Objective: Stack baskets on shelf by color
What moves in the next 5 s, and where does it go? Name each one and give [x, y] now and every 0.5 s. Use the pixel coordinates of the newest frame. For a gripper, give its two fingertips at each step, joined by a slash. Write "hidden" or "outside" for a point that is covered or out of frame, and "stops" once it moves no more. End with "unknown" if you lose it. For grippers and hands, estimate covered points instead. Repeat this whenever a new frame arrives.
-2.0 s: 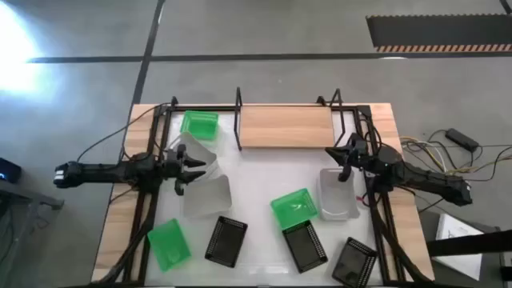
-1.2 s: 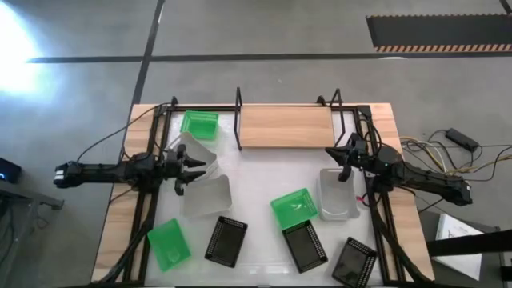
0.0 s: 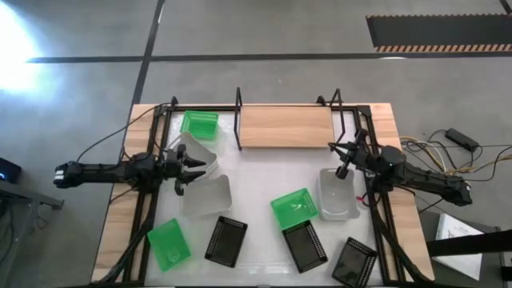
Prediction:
green plastic basket: [294, 209] [294, 209] [294, 209] [294, 209] [293, 207] [287, 199] [277, 186] [261, 152] [255, 123] [255, 118] [256, 118]
robot's right gripper: [325, 146]/[325, 146] [328, 151]/[328, 151] [303, 170]/[303, 170] [289, 194]/[289, 188] [275, 223]/[278, 211] [277, 219]/[279, 214] [281, 212]/[281, 212] [265, 153]/[265, 153] [253, 126]/[253, 126] [253, 130]/[253, 130] [256, 131]/[257, 126]

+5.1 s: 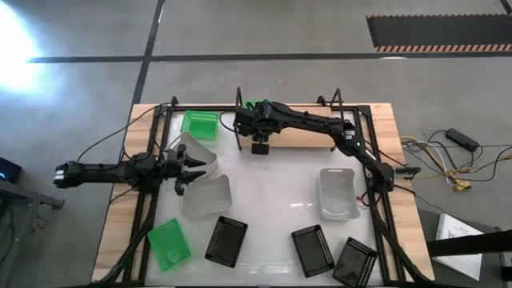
gray plastic basket: [338, 194] [338, 194] [338, 194] [338, 194] [335, 192] [330, 188] [318, 150] [309, 118] [316, 119] stops
robot's right gripper: [259, 133]/[260, 127] [292, 174]/[294, 167] [329, 207]/[330, 200] [340, 223]/[341, 214] [337, 223]/[337, 215] [329, 217]/[329, 217] [302, 179]/[302, 179] [308, 141]/[308, 141] [312, 142]/[312, 142] [314, 144]/[315, 139] [316, 139]/[316, 132]

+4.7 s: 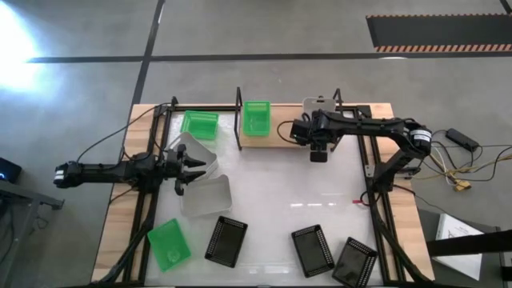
black perforated basket: [313, 250] [313, 250] [313, 250] [313, 250] [313, 250] [308, 240] [293, 199] [280, 132] [284, 117] stops
robot's right gripper: [316, 141]/[316, 133] [316, 136]/[317, 130] [316, 149]/[318, 139] [313, 248]/[313, 237] [324, 285]/[321, 274] [313, 269]/[313, 267] [292, 220]/[292, 220] [275, 142]/[275, 142] [280, 131]/[280, 131] [282, 135]/[282, 135] [285, 132]/[285, 128]

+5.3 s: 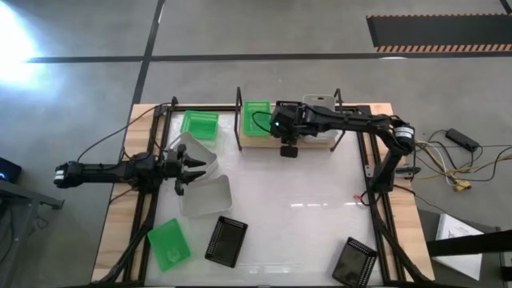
robot's left gripper: [206, 165]/[206, 172] [206, 165]/[206, 172] [206, 165]/[206, 172] [206, 165]/[206, 172] [198, 152]/[197, 160] [207, 158]/[204, 166] [250, 173]/[248, 182] [263, 186]/[263, 195] [228, 205]/[230, 213] [185, 246]/[189, 253] [177, 266]/[181, 273]
robot's right gripper: [282, 137]/[283, 132] [262, 204]/[262, 201] [260, 215]/[260, 212] [283, 217]/[283, 215] [284, 208]/[285, 206] [283, 201]/[283, 200] [281, 205]/[282, 204] [282, 212]/[283, 211] [283, 214]/[283, 213] [281, 205]/[282, 203] [279, 196]/[280, 195]

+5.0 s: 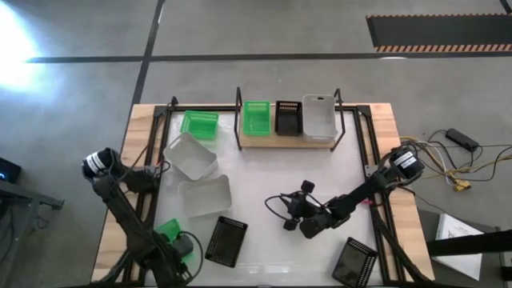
green plastic basket: [170, 244] [170, 246] [192, 242] [228, 220] [259, 119] [256, 110] [255, 113] [256, 118] stops
robot's left gripper: [177, 266]/[181, 273] [176, 271]/[177, 275] [172, 280]/[172, 280] [227, 243]/[227, 243] [252, 135]/[252, 135] [250, 126]/[250, 126] [248, 129]/[248, 129] [249, 127]/[249, 130] [254, 123]/[255, 128] [256, 123]/[256, 123] [254, 128]/[255, 129]
robot's right gripper: [279, 196]/[280, 195] [279, 198]/[280, 196] [283, 205]/[284, 203] [287, 211]/[287, 209] [292, 213]/[293, 211] [292, 207]/[293, 205] stops

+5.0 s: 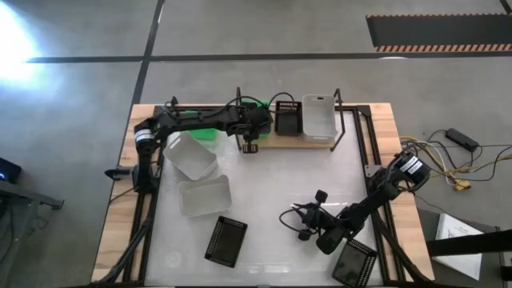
black perforated basket: [226, 242] [226, 242] [226, 242] [226, 242] [235, 243] [262, 250] [270, 252] stops
gray plastic basket: [206, 196] [206, 196] [206, 196] [206, 196] [218, 190] [285, 173] [315, 169] stops
robot's left gripper: [254, 128]/[255, 129] [256, 123]/[258, 131] [256, 197]/[255, 205] [202, 247]/[202, 255] [215, 229]/[218, 235] [262, 224]/[264, 231] [251, 236]/[252, 244] [248, 237]/[249, 245] [247, 235]/[248, 243] [243, 228]/[245, 236] [242, 221]/[244, 228]
robot's right gripper: [292, 207]/[293, 205] [292, 208]/[292, 206] [284, 218]/[284, 217] [289, 260]/[289, 258] [301, 269]/[301, 267] [284, 268]/[284, 265] [296, 241]/[297, 235] [306, 167]/[308, 165] [273, 192]/[274, 191] [307, 169]/[308, 168] [278, 182]/[278, 182]

